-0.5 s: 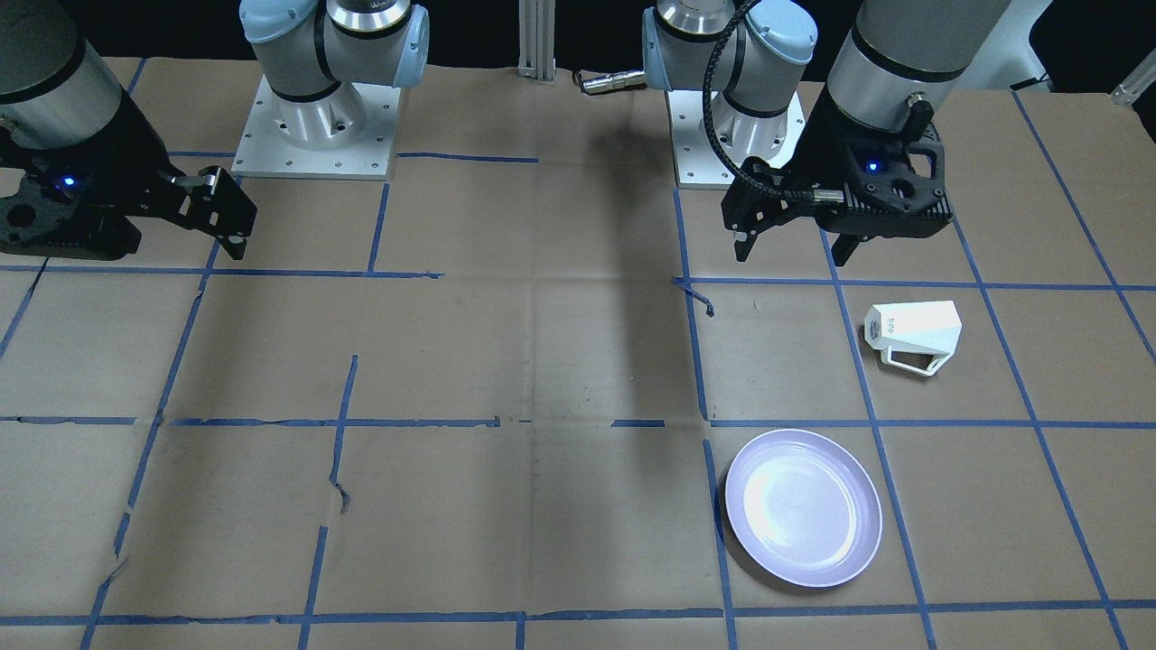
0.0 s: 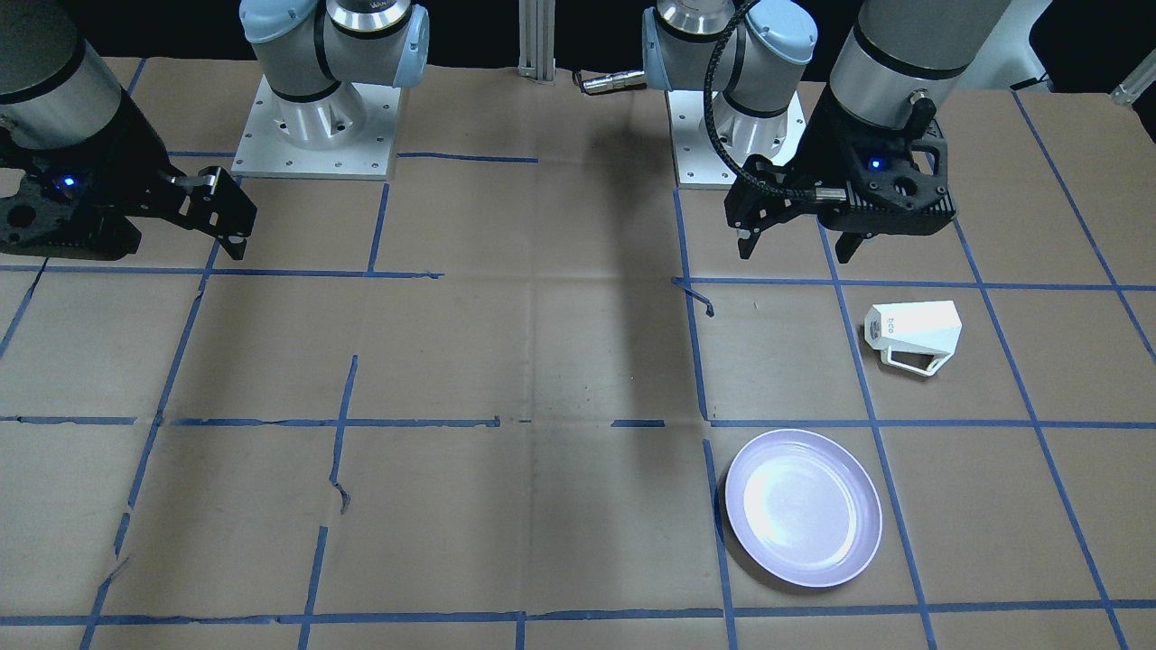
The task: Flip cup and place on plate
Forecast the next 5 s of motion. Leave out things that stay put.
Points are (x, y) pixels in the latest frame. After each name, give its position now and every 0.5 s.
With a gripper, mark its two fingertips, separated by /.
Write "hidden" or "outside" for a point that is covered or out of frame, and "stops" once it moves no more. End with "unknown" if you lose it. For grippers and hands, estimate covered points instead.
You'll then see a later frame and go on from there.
white faceted cup with handle: (914, 332) (914, 332) (914, 332) (914, 332) (914, 332) (914, 332) (914, 332) (914, 332) (916, 334) (925, 343) (934, 352)
robot's left gripper: (835, 256)/(747, 253) (843, 253)/(754, 248) (913, 260)/(826, 259) (1007, 276)/(934, 273) (1035, 302)/(979, 288) (1023, 329)/(985, 305) (987, 339)/(964, 308) (951, 332)/(941, 299) (933, 329)/(927, 308) (941, 323)/(939, 319) (956, 323)/(955, 321)

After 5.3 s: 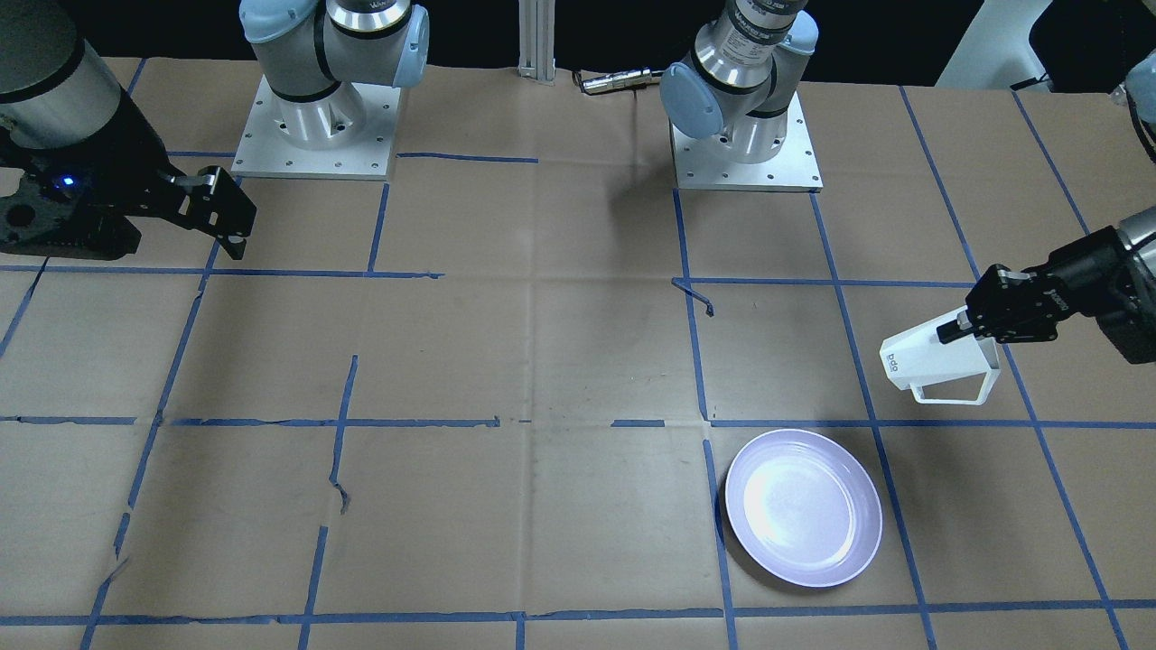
white faceted cup with handle: (939, 358) (889, 404) (838, 451) (812, 473) (807, 472) stops
robot's left gripper: (942, 339)/(939, 337) (880, 394)/(877, 392) (809, 442)/(805, 440) (786, 449)/(783, 448) (784, 460)/(779, 457) (815, 468)/(765, 445) (838, 422)/(757, 401) (827, 325)/(738, 318) (821, 261)/(732, 256) stops

